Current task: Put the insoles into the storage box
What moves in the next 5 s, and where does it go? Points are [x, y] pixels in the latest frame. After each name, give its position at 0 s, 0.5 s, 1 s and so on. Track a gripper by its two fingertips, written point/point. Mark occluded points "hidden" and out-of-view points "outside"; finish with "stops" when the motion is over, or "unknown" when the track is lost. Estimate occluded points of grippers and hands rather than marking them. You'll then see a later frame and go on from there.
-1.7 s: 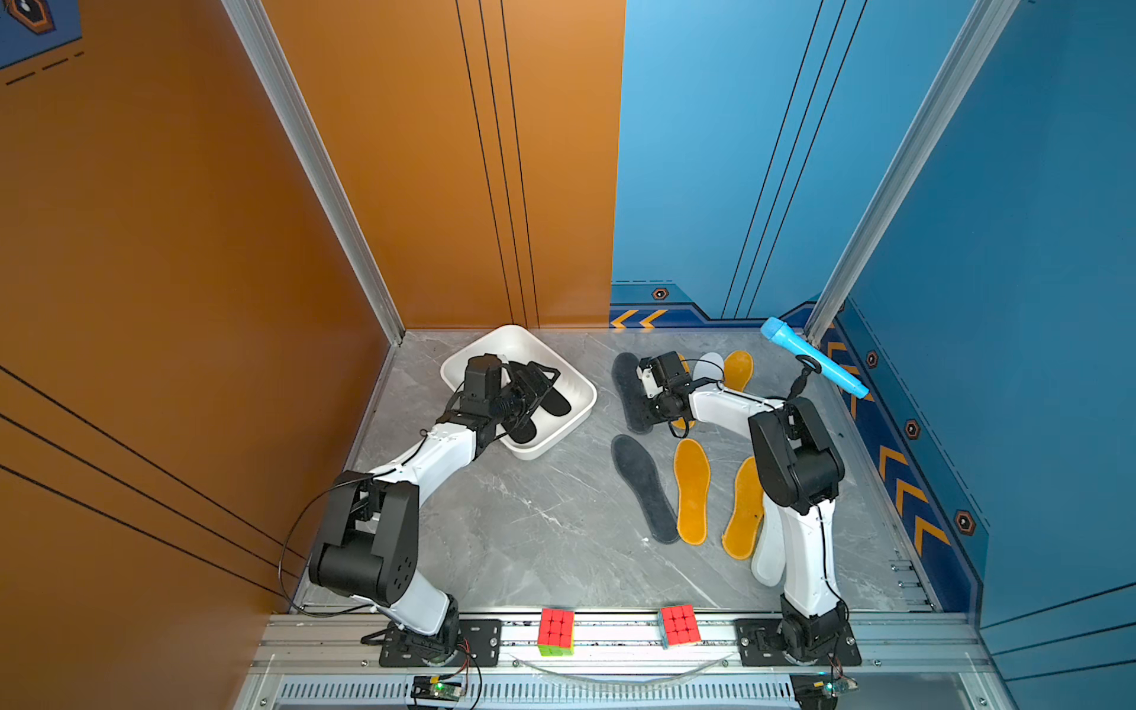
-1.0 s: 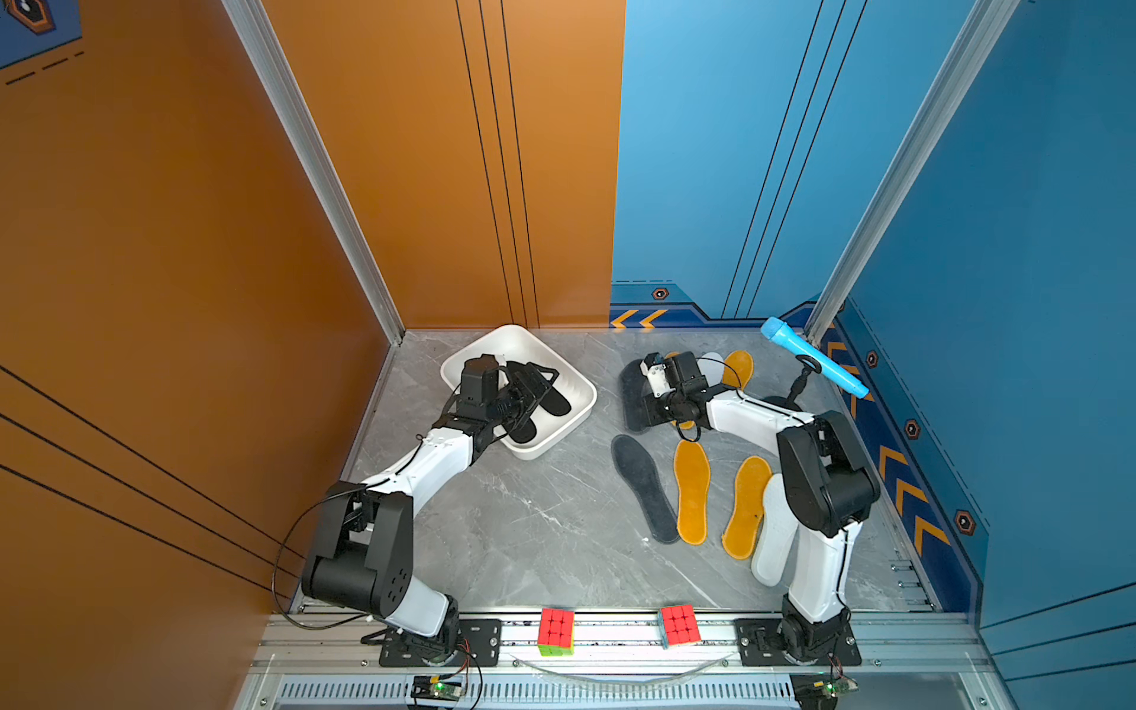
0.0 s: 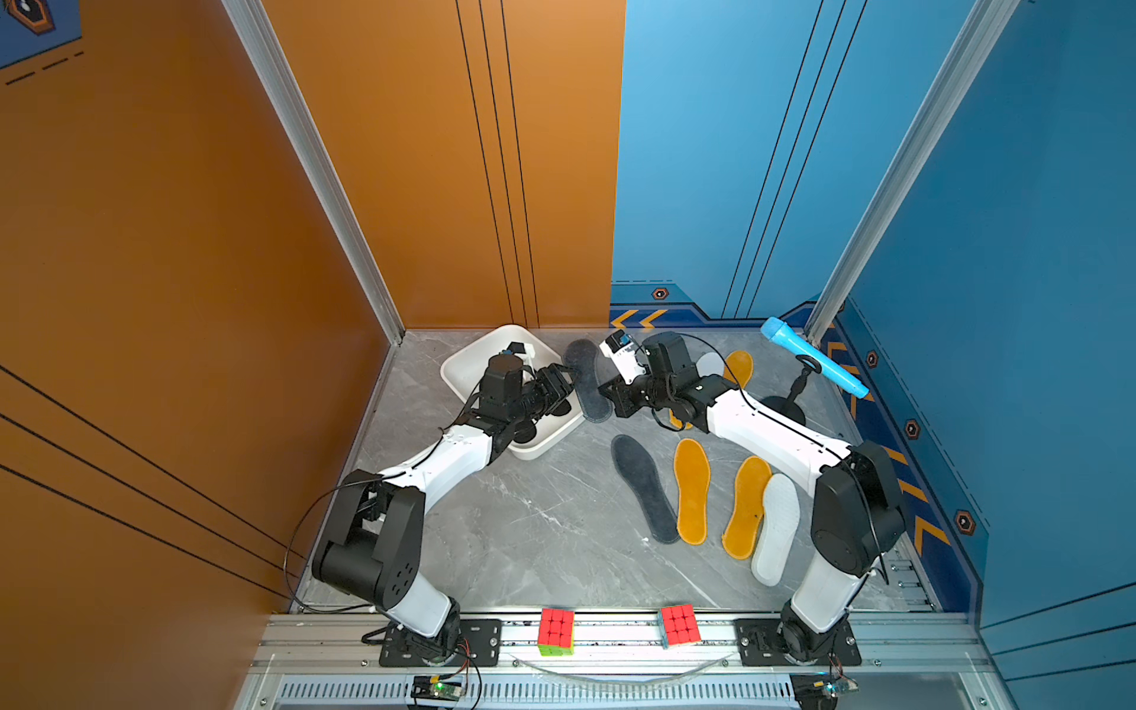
dark gray insole: [588, 380] [584, 382] [580, 383] [554, 384] [514, 377] [505, 383] [506, 387] [508, 396] [506, 405] stops
robot's left gripper: [569, 386]/[582, 372] [575, 380]/[578, 377] [577, 379]/[577, 378] [555, 383]/[555, 382] [502, 369]/[502, 367] [502, 370]/[503, 369] [508, 379]/[508, 377] [509, 394]/[509, 392] [503, 409]/[507, 403] [499, 411]/[505, 399] [492, 398]/[503, 379]
robot's right gripper: [601, 390]/[601, 389] [599, 390]/[600, 390] [598, 391]/[598, 391] [593, 390]/[604, 384] [606, 389]/[617, 384] [607, 390]/[618, 386] [611, 394]/[622, 389] [613, 393]/[624, 389] [613, 394]/[625, 390] [614, 394]/[627, 389] [626, 412]/[640, 408]

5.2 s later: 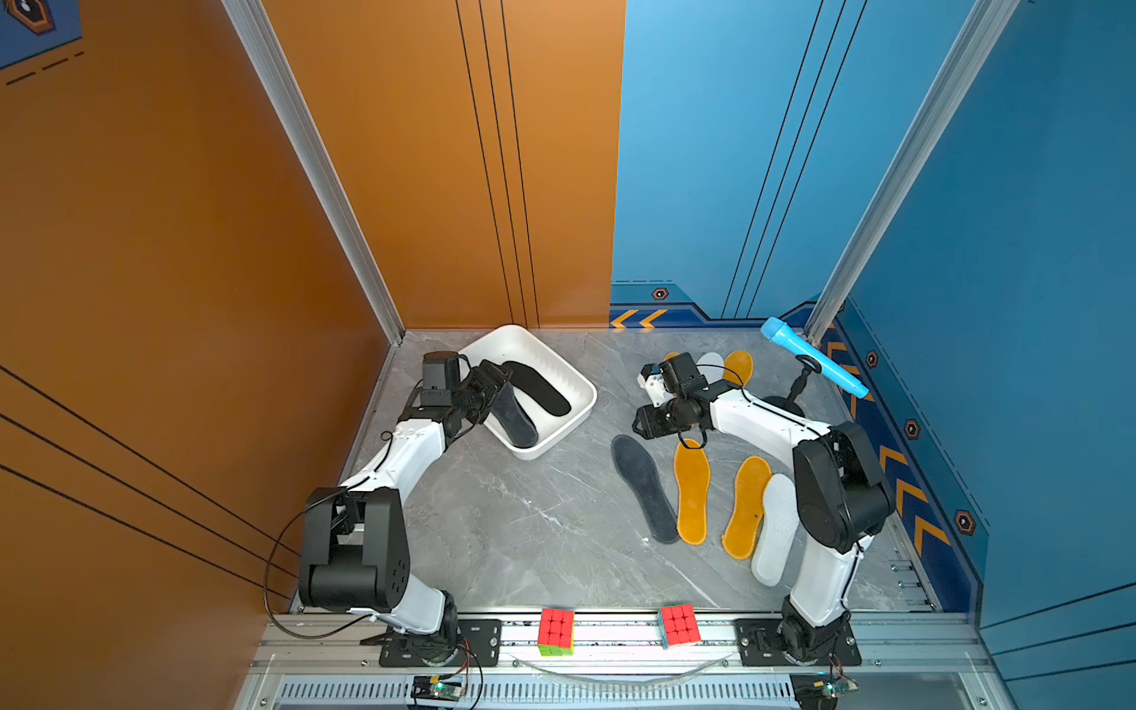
dark gray insole: [644, 486] [644, 486] [644, 486] [646, 485] [635, 447] [622, 405] [610, 372] [601, 379] [597, 381] [570, 369] [537, 356]
orange insole: [692, 490] [692, 490] [694, 490] [697, 487] [692, 474] stops
robot's left gripper: [495, 397]/[511, 371] [504, 402]/[522, 370] [506, 402]/[524, 370] [507, 404]/[525, 372] [526, 402]/[548, 376] [562, 378]/[590, 368] [579, 375]/[603, 372] [586, 376]/[597, 374] [588, 376]/[591, 375] [568, 363]/[569, 363] [524, 354]/[525, 353]
robot's right gripper: [634, 429]/[650, 425] [648, 474]/[666, 468] [647, 477]/[657, 473] [649, 473]/[650, 473] [643, 428]/[643, 428] [634, 393]/[635, 393] [615, 358]/[616, 358] [606, 369]/[606, 369] [602, 370]/[603, 370] [596, 371]/[611, 369] [628, 372]/[645, 371]

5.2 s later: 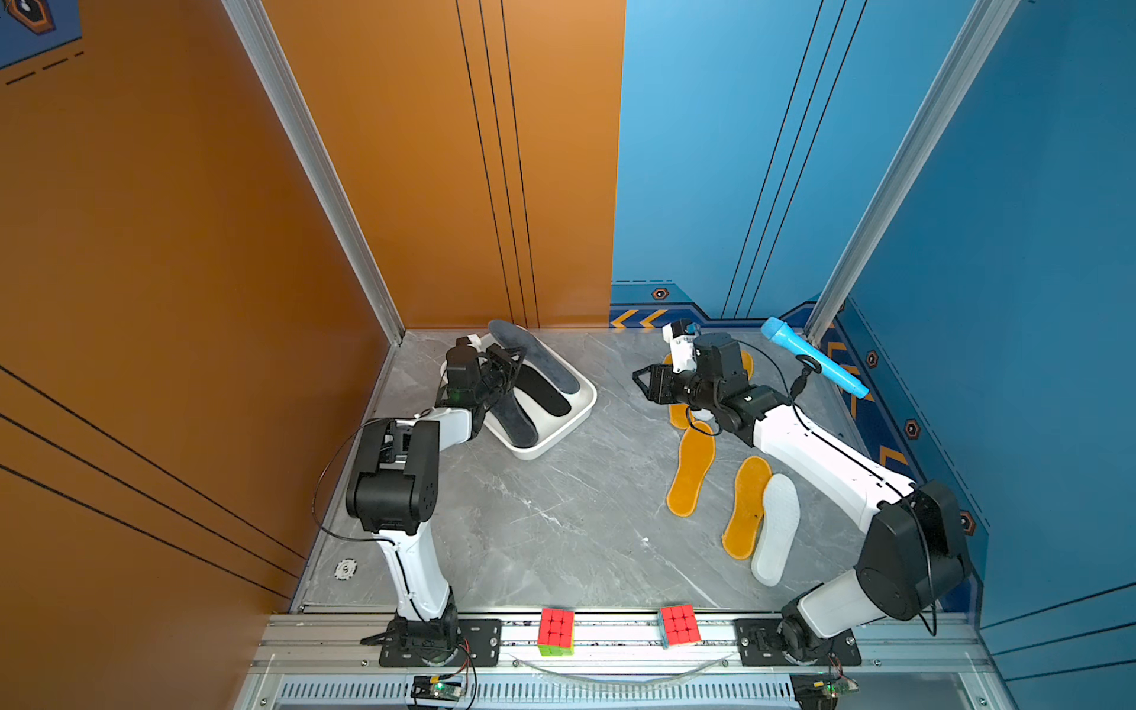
dark gray insole: [534, 355] [534, 359] [536, 373] [540, 380] stops
robot's left gripper: [525, 350]/[525, 349] [525, 351]/[525, 350] [527, 365]/[528, 364] [533, 371]/[533, 370] [533, 369]/[533, 367] [530, 375]/[532, 371] [526, 383]/[534, 366] [520, 382]/[532, 359] [521, 388]/[538, 362] [528, 387]/[550, 358] [557, 375]/[584, 356]
robot's right gripper: [634, 376]/[651, 375] [641, 377]/[658, 378] [649, 378]/[665, 381] [652, 379]/[667, 382] [653, 378]/[668, 381] [653, 377]/[668, 380] [653, 377]/[669, 381] [653, 378]/[668, 382] [656, 377]/[671, 381] [678, 396]/[696, 401] [700, 447]/[723, 454]

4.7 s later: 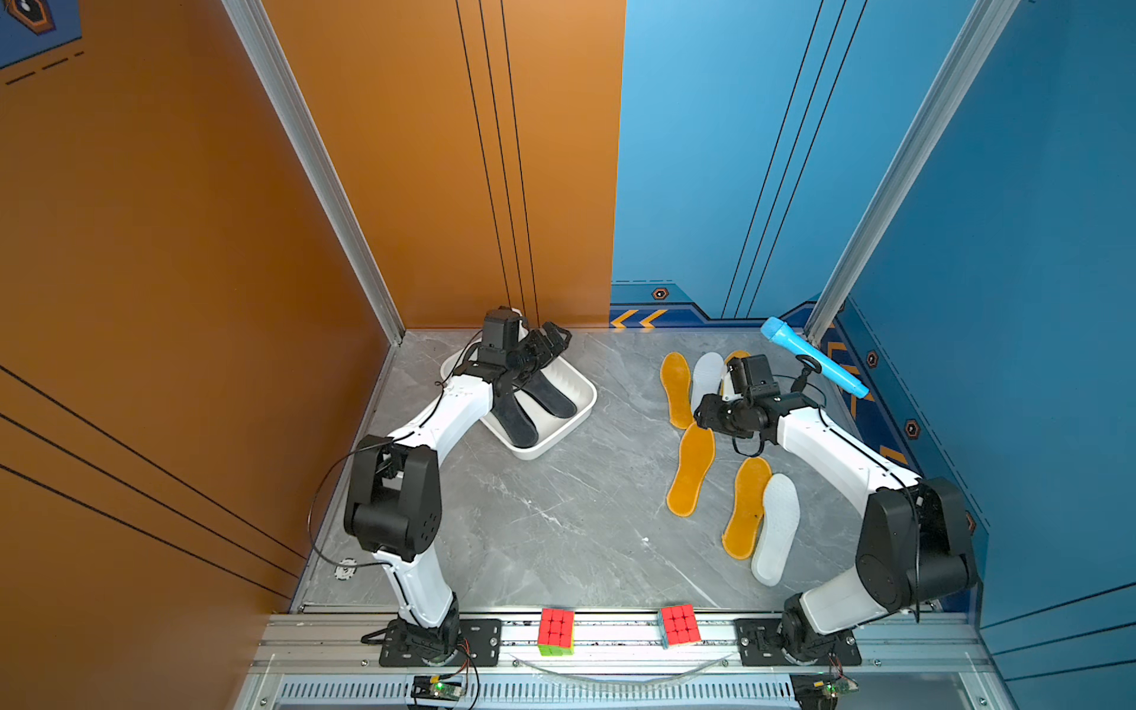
orange insole: [676, 389] [676, 389] [675, 389] [675, 389] [675, 389] [653, 406] [638, 417] [638, 417] [636, 413] [630, 398] [605, 366]
orange insole: [690, 467] [690, 467] [679, 468] [674, 467] [673, 467] [670, 486] [667, 499] stops
robot's left gripper: [544, 359]/[570, 335] [563, 394]/[590, 376] [568, 392]/[592, 373] [566, 391]/[590, 372] [565, 394]/[589, 374] [562, 396]/[585, 375] [562, 396]/[585, 375] [559, 401]/[582, 379] [558, 401]/[582, 379] [563, 400]/[591, 383] [571, 387]/[600, 376]
robot's right gripper: [695, 415]/[717, 421] [700, 452]/[722, 459] [682, 461]/[704, 464] [681, 436]/[704, 437] [658, 391]/[679, 394] [635, 416]/[652, 416] [634, 412]/[652, 411] [635, 422]/[652, 421] [642, 425]/[645, 425] [637, 402]/[637, 402] [608, 382]/[608, 382]

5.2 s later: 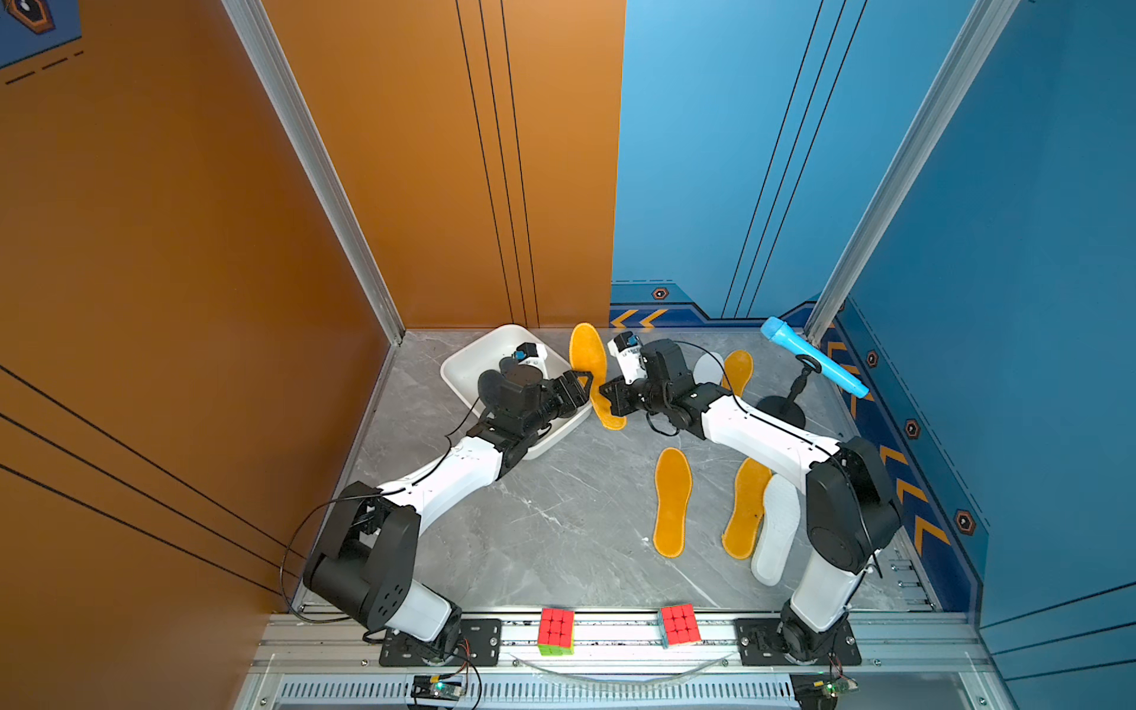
orange insole: [596, 375] [588, 377] [589, 378] [573, 383] [508, 380] [508, 383] [508, 389] [509, 393] stops
robot's left gripper: [569, 386]/[591, 375] [572, 385]/[581, 379] [579, 383]/[583, 381] [568, 383]/[569, 383] [500, 380]/[501, 378] [498, 380]/[499, 379] [503, 390]/[503, 388] [503, 389]/[504, 387] [504, 393]/[505, 391] stops
robot's right gripper: [602, 389]/[603, 389] [595, 391]/[596, 390] [593, 393]/[594, 392] [587, 392]/[599, 387] [600, 383]/[614, 377] [607, 390]/[620, 386] stops

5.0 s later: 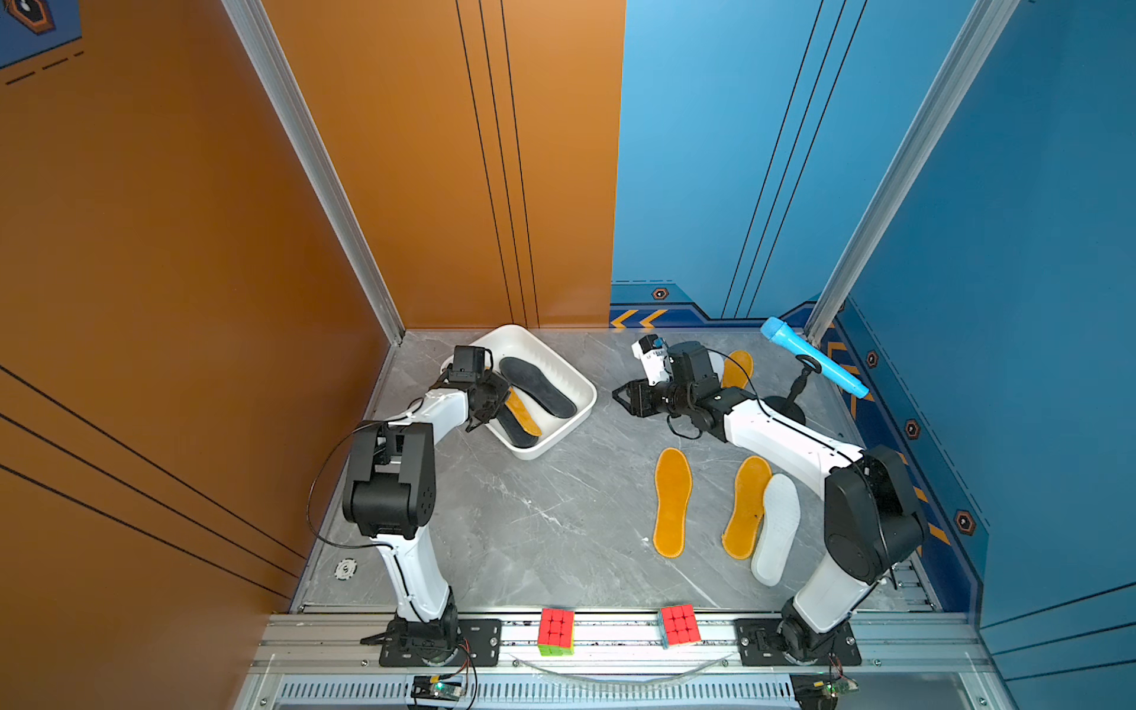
orange insole: [671, 501] [671, 501] [671, 501] [671, 501] [671, 501] [671, 501] [674, 501] [672, 491] [669, 454] [634, 383] [616, 394]
robot's left gripper: [503, 399]/[507, 392] [500, 405]/[508, 391] [488, 404]/[501, 383] [511, 362]/[538, 336] [545, 378]/[573, 361] [557, 384]/[583, 366] [555, 383]/[580, 364] [552, 382]/[577, 363] [552, 391]/[579, 372] [583, 389]/[613, 383] [588, 386]/[610, 382]
robot's right gripper: [614, 394]/[627, 392] [614, 395]/[627, 392] [616, 397]/[630, 394] [672, 398]/[692, 398] [713, 428]/[735, 433] [682, 482]/[703, 484] [678, 494]/[697, 498] [683, 488]/[685, 488] [676, 448]/[677, 448] [641, 377]/[642, 377] [622, 387]/[623, 387]

